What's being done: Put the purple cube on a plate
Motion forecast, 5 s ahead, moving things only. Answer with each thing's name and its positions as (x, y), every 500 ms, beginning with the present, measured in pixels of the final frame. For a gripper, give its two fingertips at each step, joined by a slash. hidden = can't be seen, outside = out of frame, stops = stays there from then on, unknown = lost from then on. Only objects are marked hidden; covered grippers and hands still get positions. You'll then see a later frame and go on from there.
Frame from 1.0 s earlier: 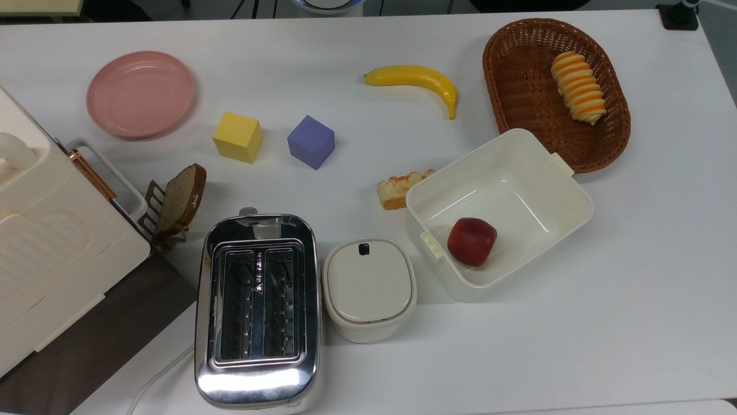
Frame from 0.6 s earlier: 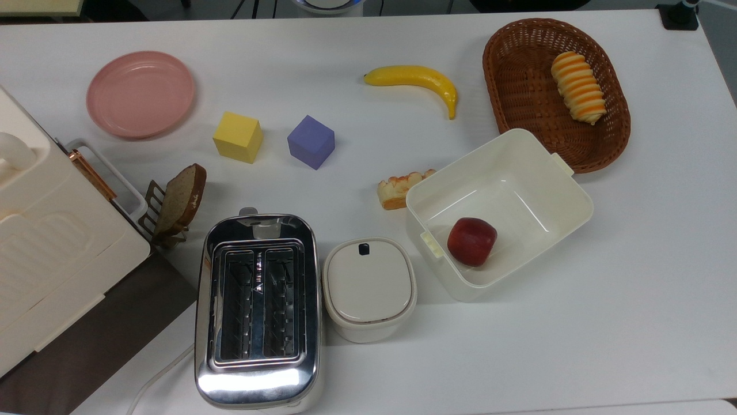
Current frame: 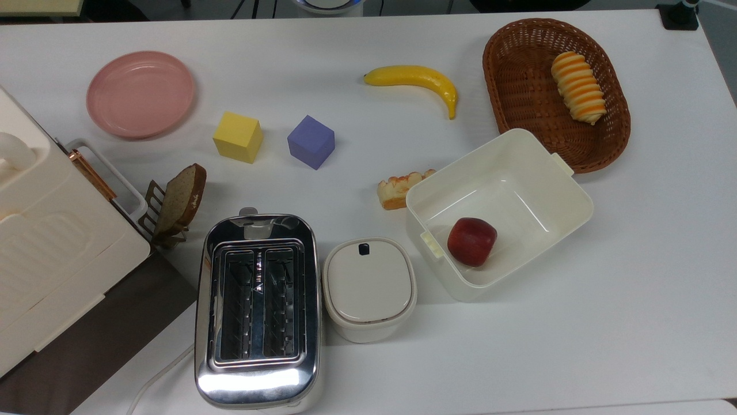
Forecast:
gripper: outside (216, 35)/(273, 34) (259, 134)/(313, 117) (321, 188)/(360, 159) (325, 194)/(363, 164) (324, 166)/(355, 130) (304, 160)/(332, 128) (284, 128)/(301, 111) (218, 80)/(247, 56) (269, 114)/(304, 77) (288, 140)/(322, 107)

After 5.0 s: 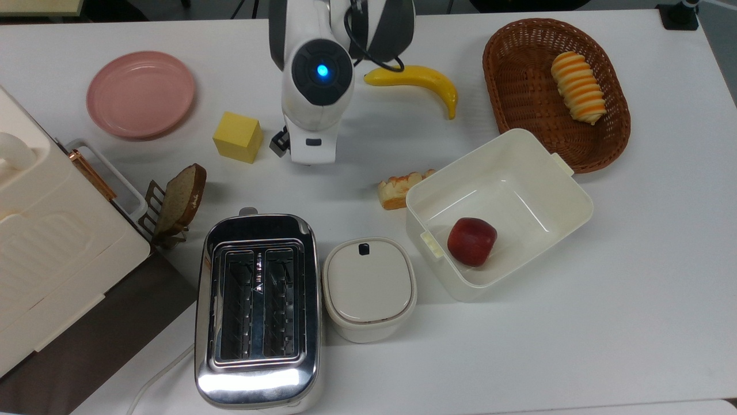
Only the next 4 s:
purple cube: hidden (296, 128) (243, 97) (155, 71) (143, 76) (159, 80) stops
gripper: (288, 142)/(323, 109) (302, 150)/(327, 127) (231, 112)/(257, 94) (137, 78)/(166, 64) (129, 88)/(162, 71) (117, 85)/(162, 64) (150, 41)/(205, 35) (198, 19)/(257, 28) (208, 22)/(264, 42)

